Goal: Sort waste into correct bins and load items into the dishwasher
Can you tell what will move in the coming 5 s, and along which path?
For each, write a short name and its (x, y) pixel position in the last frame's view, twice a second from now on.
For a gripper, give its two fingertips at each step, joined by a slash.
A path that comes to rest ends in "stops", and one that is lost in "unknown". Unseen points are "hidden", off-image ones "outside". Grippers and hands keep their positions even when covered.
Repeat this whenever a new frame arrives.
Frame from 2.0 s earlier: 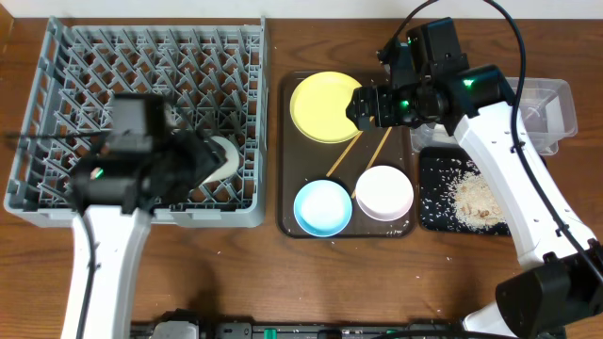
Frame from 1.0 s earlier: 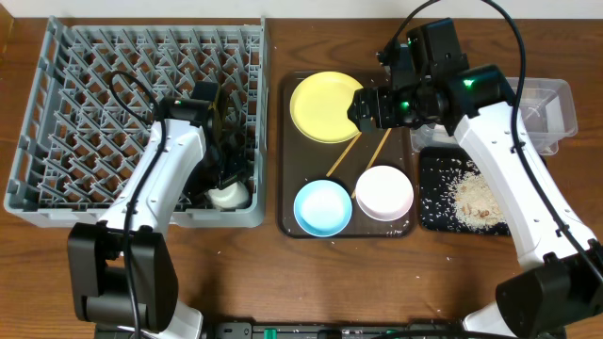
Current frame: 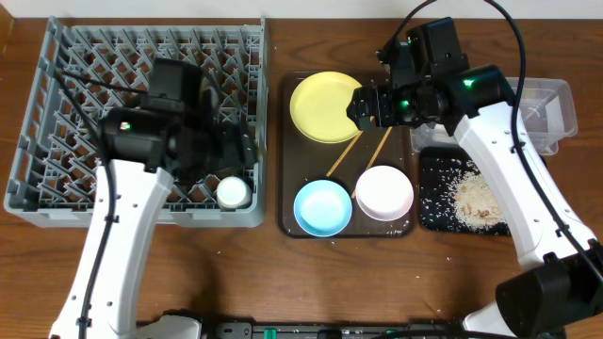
light blue bowl: (322, 208) (322, 208) (322, 208) (322, 208) (322, 208) (322, 208) (322, 208) (321, 205) (316, 200) hidden (197, 43)
robot's left gripper: (218, 163)/(261, 152) (270, 173)/(309, 173) (286, 184)/(319, 183) (283, 181)/(313, 181) (283, 194)/(311, 198) (287, 200)/(311, 203) (294, 203)/(304, 205) (297, 208)/(299, 209) (276, 146)/(277, 147) (209, 69)/(211, 69) (180, 47)/(181, 47)
robot's right gripper: (349, 112)/(393, 108) (349, 112)/(393, 108) (349, 113)/(393, 109) (349, 113)/(393, 109) (349, 113)/(393, 109) (349, 113)/(393, 109) (349, 113)/(393, 108) (354, 105)/(398, 102) (383, 91)/(429, 92) stops

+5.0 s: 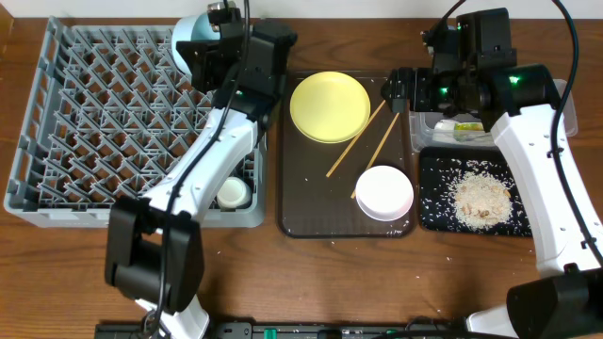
light blue bowl: (197, 43) (209, 29) (213, 27) (214, 24) (220, 23) (230, 24) (234, 33) (235, 46) (234, 55) stops
robot's left gripper: (180, 47)/(181, 47) (191, 33)/(192, 33) (195, 27)/(196, 27) (188, 20)/(189, 20) (196, 19)/(197, 19) (202, 27)/(204, 27) (226, 39)/(237, 41) (215, 42)/(235, 44) (235, 47)/(263, 50) (240, 66)/(286, 74) (293, 148)/(330, 141)

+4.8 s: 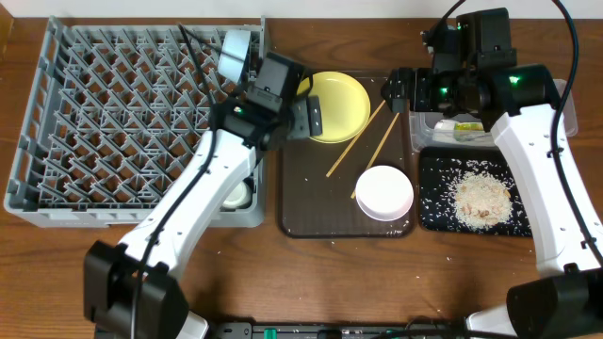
pale pink bowl: (384, 193) (384, 193) (384, 193) (384, 193) (383, 193) (383, 193) (380, 183) (351, 158) (208, 66) (185, 74) (200, 89)
robot's left gripper: (276, 124)/(318, 120) (313, 159)/(350, 151) (327, 171)/(366, 167) (343, 186)/(372, 187) (356, 188)/(358, 189) (353, 190)/(363, 190) (353, 192)/(355, 192) (316, 148)/(318, 148) (192, 70)/(193, 70) (173, 77)/(174, 76) (192, 95)/(193, 95)
robot's right gripper: (383, 91)/(429, 92) (383, 91)/(429, 92) (404, 89)/(450, 92) (506, 72)/(567, 83) (495, 97)/(554, 110) (493, 106)/(550, 120) stops

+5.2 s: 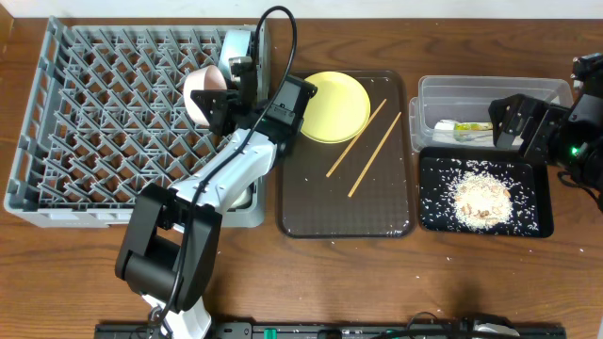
pale pink bowl: (206, 95) (204, 91) (216, 94) (224, 105) (233, 116) (236, 121) stops
yellow plate: (330, 107) (330, 107) (330, 107) (330, 107) (330, 107) (330, 107) (330, 107) (330, 107) (333, 107) (349, 109) (358, 118)
wooden chopstick: (356, 138) (356, 138) (356, 138) (356, 138) (356, 138) (356, 138) (356, 138) (356, 138) (357, 139) (364, 145) (370, 156)
robot's left gripper: (194, 95)/(195, 95) (188, 98)/(189, 98) (202, 99)/(205, 100) (224, 103)/(235, 106) (235, 107)/(261, 117) (274, 96)/(313, 91) (304, 134)/(332, 124) (307, 143)/(329, 130) (312, 140)/(329, 129) (323, 134)/(324, 133) (320, 132)/(321, 131)

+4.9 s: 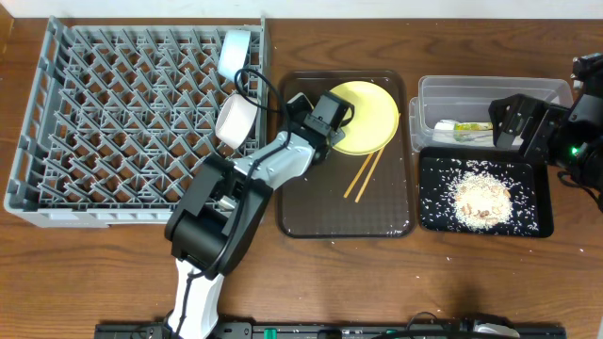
yellow plate: (361, 118) (347, 117) (347, 117) (347, 117) (349, 116) (352, 114) (349, 111) (340, 88) (269, 53) (190, 36) (178, 37)
robot's left gripper: (322, 134)/(323, 133) (310, 110)/(311, 110) (295, 103)/(316, 97) (303, 132)/(323, 122) (310, 137)/(328, 127) (315, 133)/(327, 126) (320, 129)/(321, 128) (302, 86)/(304, 85) (210, 44)/(212, 44) (124, 26)/(126, 26) (143, 23)/(144, 23)

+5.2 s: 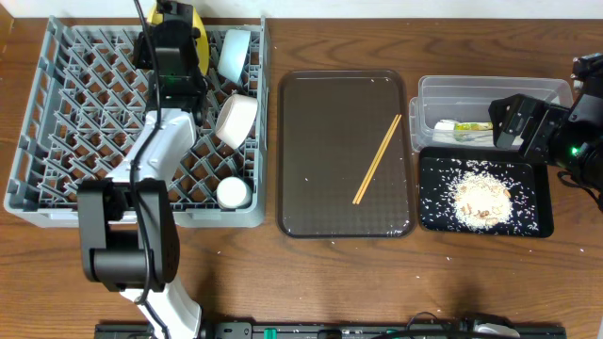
yellow plate: (179, 40) (187, 49) stops
wooden chopstick: (376, 159) (376, 159) (376, 159) (376, 159) (376, 159) (376, 159) (375, 159) (373, 158) (373, 157) (372, 157) (363, 152)
robot's left gripper: (147, 28)/(149, 28) (139, 46)/(173, 50) (161, 36)/(209, 42) (301, 112)/(336, 125) (344, 152)/(375, 167) (351, 157)/(379, 174) (350, 148)/(377, 166) (349, 147)/(375, 164) (353, 137)/(379, 156) (352, 141)/(377, 160) (350, 138)/(374, 156)

